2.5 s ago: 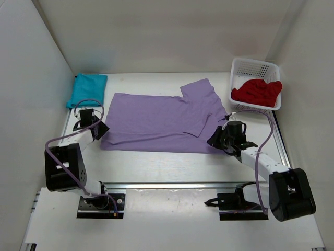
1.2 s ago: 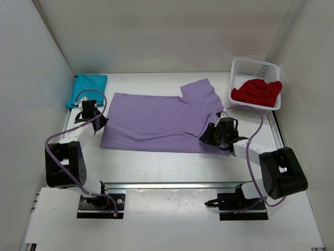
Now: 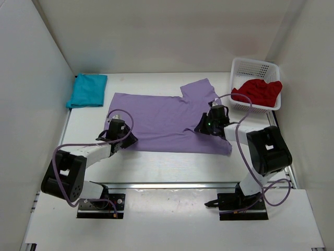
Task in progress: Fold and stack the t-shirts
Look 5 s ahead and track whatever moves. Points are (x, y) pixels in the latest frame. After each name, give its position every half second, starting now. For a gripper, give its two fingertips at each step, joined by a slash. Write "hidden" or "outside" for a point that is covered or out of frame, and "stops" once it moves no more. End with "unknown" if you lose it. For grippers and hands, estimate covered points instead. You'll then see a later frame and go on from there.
purple t-shirt: (168, 121) (168, 121) (168, 122) (166, 130) (165, 134) stops
robot's left gripper: (133, 141)/(137, 139) (138, 138)/(142, 136) (139, 141)/(143, 140) (136, 153)/(139, 151) (122, 117)/(135, 108) (107, 106)/(114, 102) (104, 108)/(111, 104) (107, 105)/(113, 102) (109, 104)/(109, 104) (106, 105)/(106, 105) (110, 96)/(110, 96)
robot's right gripper: (195, 129)/(195, 129) (190, 118)/(192, 118) (189, 142)/(189, 142) (191, 155)/(191, 155) (189, 129)/(190, 129) (189, 135)/(189, 135) (187, 135)/(187, 134) (186, 135)/(186, 135) (193, 128)/(193, 128) (198, 104)/(201, 104) (203, 86)/(207, 87)

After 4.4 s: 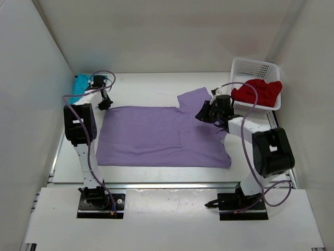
purple t-shirt: (165, 134) (165, 133) (164, 133) (164, 133) (165, 133) (163, 136) (162, 139) (162, 141) (163, 143) stops
robot's left gripper: (106, 108)/(106, 108) (109, 96)/(109, 96) (112, 96)/(112, 96) (112, 97)/(112, 97) (113, 100)/(113, 100) (113, 102)/(113, 102) (106, 108)/(106, 108) (104, 117)/(104, 117) (100, 125)/(100, 125) (100, 118)/(100, 118) (102, 131)/(103, 131)
robot's right gripper: (196, 116)/(197, 117) (203, 91)/(207, 91) (204, 87)/(208, 87) (206, 88)/(206, 88) (205, 78)/(205, 78) (210, 110)/(210, 110) (217, 118)/(217, 118) (220, 140)/(220, 140) (219, 152)/(219, 152) (226, 148)/(226, 148) (224, 149)/(224, 149)

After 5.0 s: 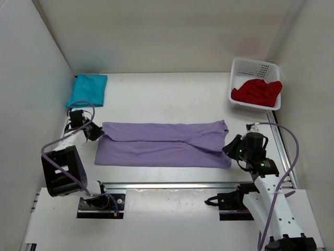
purple t-shirt: (163, 145) (163, 145) (163, 145) (163, 145) (163, 145) (163, 145) (163, 145) (163, 143) (158, 134) (152, 123) (152, 123)
robot's left gripper: (102, 132)/(103, 131) (110, 116)/(114, 113) (120, 139)/(122, 136) (136, 136)/(139, 134) (141, 139)/(144, 138) (143, 139)/(146, 137) (145, 136)/(148, 135) (145, 135)/(148, 134) (148, 140)/(151, 138) (147, 139)/(150, 139) (144, 136)/(145, 136)
robot's right gripper: (224, 149)/(224, 149) (225, 147)/(225, 147) (201, 139)/(204, 140) (198, 135)/(202, 136) (198, 135)/(198, 135) (192, 144)/(192, 144) (187, 156)/(188, 156) (204, 141)/(204, 141) (197, 119)/(197, 119) (184, 90)/(184, 90) (181, 108)/(181, 108)

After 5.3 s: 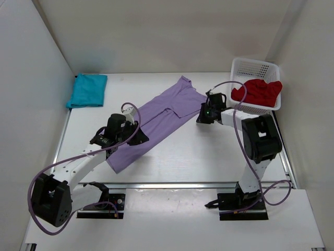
purple t-shirt: (152, 123) (153, 120) (153, 120) (153, 120) (178, 126) (180, 126) (180, 126) (179, 132) (182, 117) (182, 112) (182, 110)
robot's left gripper: (147, 139)/(148, 138) (148, 139)/(149, 139) (141, 135)/(145, 135) (137, 136)/(142, 135) (145, 148)/(151, 148) (148, 166)/(155, 166) (154, 170)/(156, 170) (149, 175)/(149, 175) (159, 126)/(159, 126) (161, 115)/(161, 115) (155, 112)/(160, 109)
robot's right gripper: (196, 121)/(196, 121) (193, 100)/(193, 100) (169, 130)/(174, 130) (156, 138)/(157, 139) (195, 132)/(198, 133) (198, 163)/(203, 164) (199, 174)/(200, 174) (201, 181)/(201, 181) (206, 132)/(206, 132) (203, 112)/(203, 112) (204, 112)/(206, 113)

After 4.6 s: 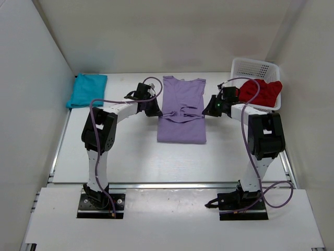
purple t-shirt: (182, 111) (182, 110) (182, 110) (182, 110) (182, 110) (182, 110) (182, 110) (182, 110) (182, 110) (182, 111) (177, 127)
robot's left gripper: (161, 114)/(161, 114) (153, 111)/(158, 109) (169, 130)/(171, 129) (166, 136)/(168, 135) (165, 139)/(168, 138) (161, 136)/(163, 135) (157, 140)/(160, 139) (151, 139)/(158, 136) (156, 137)/(160, 135) (158, 138)/(158, 137) (150, 152)/(150, 152)
robot's right gripper: (203, 112)/(203, 112) (205, 111)/(207, 112) (183, 114)/(183, 114) (179, 121)/(179, 121) (188, 98)/(188, 98) (172, 116)/(172, 116) (170, 112)/(170, 112) (180, 109)/(183, 110) (205, 142)/(210, 144) (201, 142)/(202, 142) (197, 160)/(197, 160)

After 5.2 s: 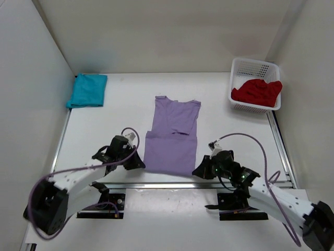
purple t-shirt: (173, 138) (174, 126) (175, 116) (177, 108) (178, 108) (180, 109) (181, 108) (178, 108) (123, 98) (90, 93) (88, 94)
folded teal t-shirt: (88, 91) (88, 91) (88, 91) (88, 91) (88, 91) (88, 91) (88, 91) (88, 91) (85, 94) (84, 96) (83, 97)
robot's left gripper: (144, 165)/(145, 165) (147, 119)/(148, 119) (151, 96)/(152, 96) (146, 95)/(154, 90) (158, 104)/(166, 100) (159, 106)/(167, 103) (155, 107)/(164, 104) (168, 104)/(168, 104) (122, 62)/(122, 62) (86, 115)/(88, 100) (104, 104)/(113, 91)
robot's right gripper: (194, 173)/(194, 173) (202, 124)/(202, 124) (198, 97)/(198, 97) (196, 89)/(201, 90) (193, 101)/(197, 102) (194, 114)/(197, 115) (194, 121)/(197, 121) (193, 124)/(196, 124) (195, 131)/(198, 131) (190, 138)/(194, 138) (196, 126)/(196, 126)

